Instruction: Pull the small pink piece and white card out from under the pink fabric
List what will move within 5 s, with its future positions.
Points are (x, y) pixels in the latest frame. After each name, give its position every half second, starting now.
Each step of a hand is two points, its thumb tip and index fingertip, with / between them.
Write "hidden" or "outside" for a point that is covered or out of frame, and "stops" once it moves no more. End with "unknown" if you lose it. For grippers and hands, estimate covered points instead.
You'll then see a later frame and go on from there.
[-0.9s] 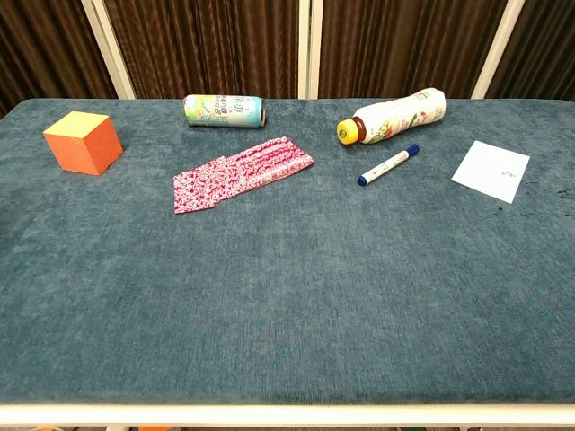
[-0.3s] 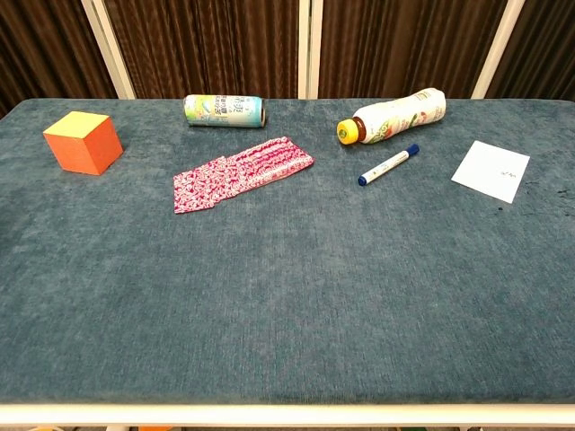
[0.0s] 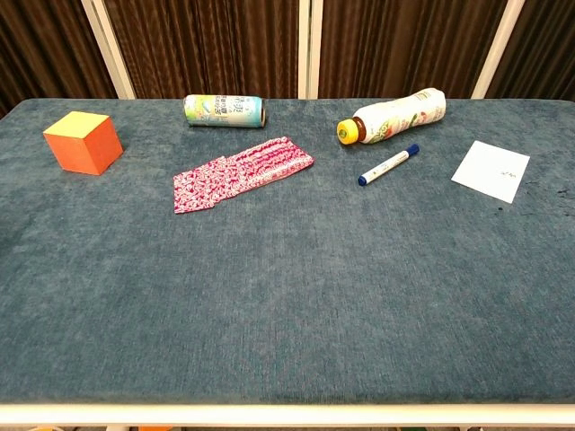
pink patterned playing card: (193, 191) (193, 191) (193, 191) (193, 191) (192, 192) (182, 193) (150, 194) (115, 197) (104, 198) (104, 198) hidden
silver and black robot hand: outside (0, 184)/(41, 144) (114, 213)/(159, 178) (148, 210)/(187, 181) (157, 212)/(193, 188) (144, 216)/(180, 193) (111, 219)/(148, 195) (80, 213)/(117, 189) (104, 194)/(141, 172) (147, 201)/(180, 180) (155, 217)/(191, 197)

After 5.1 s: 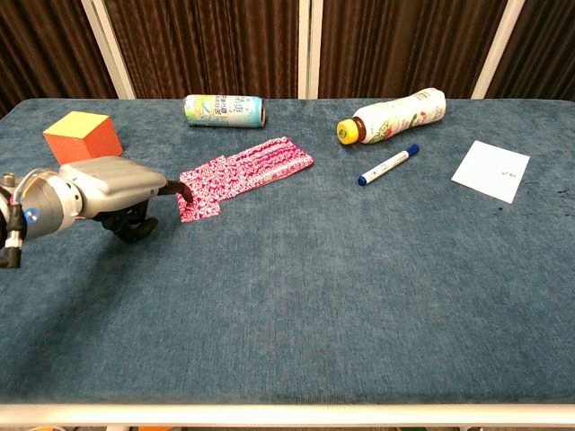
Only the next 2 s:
pink patterned playing card: (198, 200) (207, 226) (217, 263) stops
silver and black robot hand: (155, 221)/(191, 201) (159, 256)/(200, 233) (148, 269)/(197, 245) (98, 192)/(146, 163) outside

